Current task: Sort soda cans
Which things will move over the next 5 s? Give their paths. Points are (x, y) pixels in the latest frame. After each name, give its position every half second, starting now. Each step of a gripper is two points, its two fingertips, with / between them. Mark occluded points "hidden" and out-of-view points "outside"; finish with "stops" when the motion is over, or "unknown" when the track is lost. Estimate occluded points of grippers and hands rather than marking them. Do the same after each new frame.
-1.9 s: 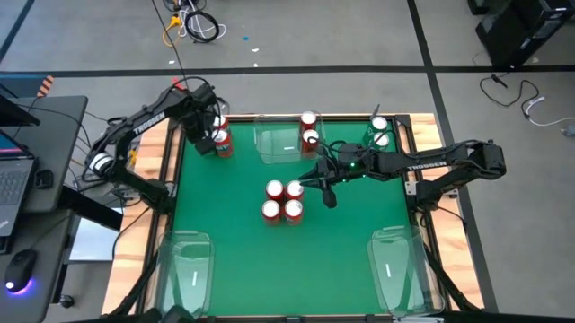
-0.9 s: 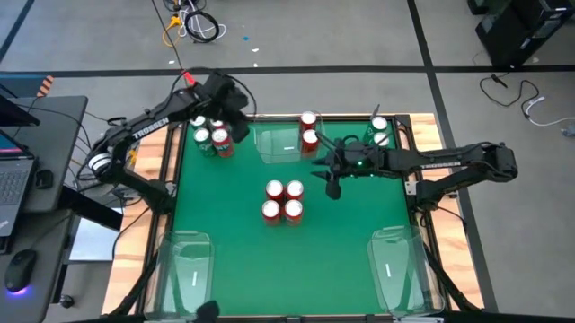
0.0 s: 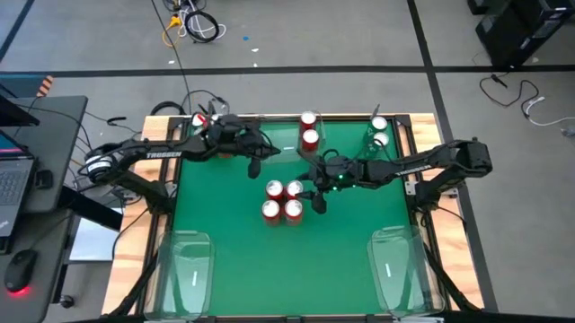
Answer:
red soda can: (295, 193) (294, 189) (291, 191) (297, 185) (310, 184) (345, 221) (379, 233) (367, 220) (345, 198) (357, 197) (363, 198)
clear plastic tray: (404, 271) (404, 271) (404, 271) (404, 271) (404, 271) (404, 271) (406, 271) (393, 255) (371, 228) (367, 224) (367, 222)
robot's right gripper: (295, 195)/(296, 180) (292, 192)/(294, 177) (289, 196)/(292, 180) (291, 194)/(293, 180) (308, 182)/(311, 168) (345, 224)/(342, 208) (374, 232)/(380, 220) (358, 217)/(365, 203) (335, 195)/(344, 182) (351, 193)/(364, 184) (358, 193)/(371, 185)

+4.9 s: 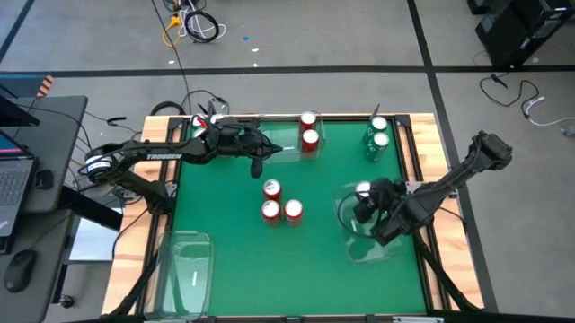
red soda can: (294, 213) (294, 213) (294, 213) (294, 213) (294, 213) (294, 213) (293, 212) (296, 209) (317, 201) (351, 220) (370, 214)
robot's right gripper: (358, 194)/(370, 185) (358, 192)/(370, 186) (363, 201)/(379, 191) (361, 190)/(378, 177) (310, 208)/(315, 188) (297, 209)/(301, 189) (287, 216)/(291, 196) (286, 215)/(290, 199) (314, 195)/(324, 181) (342, 219)/(351, 206) (363, 211)/(376, 201)

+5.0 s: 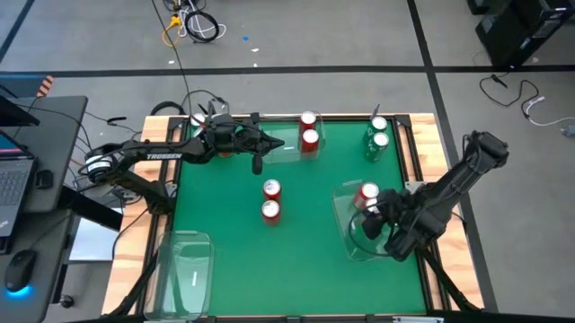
robot's right gripper: (363, 211)/(376, 201) (361, 212)/(376, 204) (367, 216)/(385, 208) (369, 212)/(387, 203) (365, 211)/(382, 200) (365, 210)/(380, 199) (360, 181)/(372, 172) (355, 158)/(359, 154) (368, 153)/(375, 150) (369, 143)/(390, 136) (368, 145)/(388, 138)

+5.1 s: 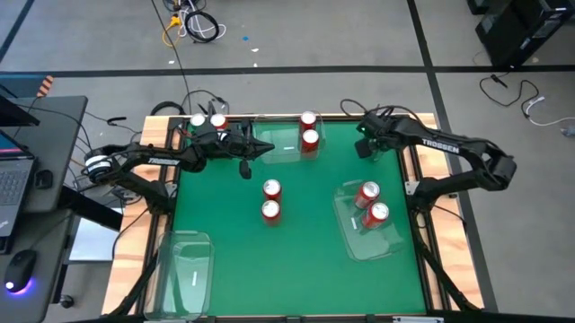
green soda can: (376, 147) (371, 145) (337, 149) (313, 198) hidden hidden hidden hidden hidden hidden (297, 219)
robot's left gripper: (275, 146)/(275, 146) (276, 145)/(276, 145) (271, 145)/(271, 145) (259, 152)/(259, 152) (259, 155)/(259, 156) (259, 158)/(259, 158) (259, 158)/(259, 158) (259, 158)/(259, 158) (259, 156)/(259, 157) (260, 164)/(260, 165) (277, 178)/(277, 179)
robot's right gripper: (368, 147)/(387, 140) (355, 147)/(369, 140) (331, 151)/(342, 140) (306, 209)/(311, 192) (297, 226)/(302, 209) (295, 227)/(300, 210) (294, 227)/(298, 210) (290, 228)/(294, 207) (299, 204)/(301, 195) (305, 192)/(305, 192) (318, 173)/(318, 173)

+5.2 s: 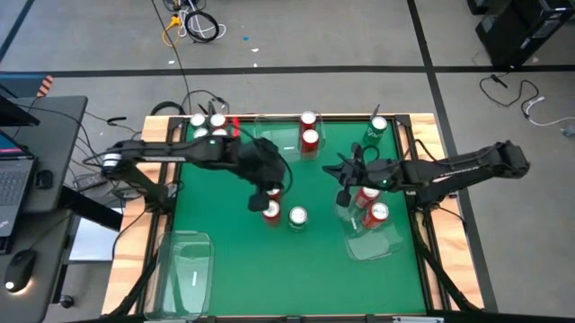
robot's left gripper: (284, 188)/(284, 189) (293, 209)/(290, 224) (297, 206)/(294, 222) (301, 200)/(300, 214) (300, 203)/(300, 220) (300, 207)/(299, 222) (304, 191)/(304, 191) (313, 177)/(313, 177) (315, 175)/(315, 175) (319, 179)/(319, 179) (315, 181)/(315, 181)
robot's right gripper: (323, 168)/(323, 168) (327, 168)/(327, 168) (327, 168)/(327, 168) (327, 168)/(327, 168) (327, 169)/(327, 169) (326, 171)/(326, 171) (324, 183)/(324, 183) (317, 195)/(317, 195) (308, 192)/(308, 192) (308, 188)/(308, 188) (308, 186)/(308, 186)

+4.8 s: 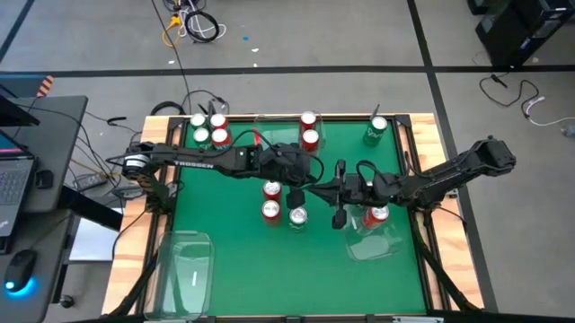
green soda can: (297, 219) (297, 219) (297, 219) (297, 219) (297, 219) (297, 219) (297, 219) (297, 219) (297, 219) (299, 218) (288, 205)
robot's left gripper: (316, 180)/(316, 180) (313, 177)/(313, 177) (312, 160)/(312, 160) (295, 190)/(295, 190) (303, 197)/(305, 208) (304, 197)/(306, 214) (300, 202)/(301, 221) (298, 205)/(302, 226) (300, 207)/(301, 228) (300, 205)/(301, 225) (303, 188)/(303, 207)
robot's right gripper: (308, 187)/(308, 187) (307, 188)/(307, 188) (308, 201)/(308, 201) (310, 202)/(310, 202) (321, 194)/(321, 194) stops

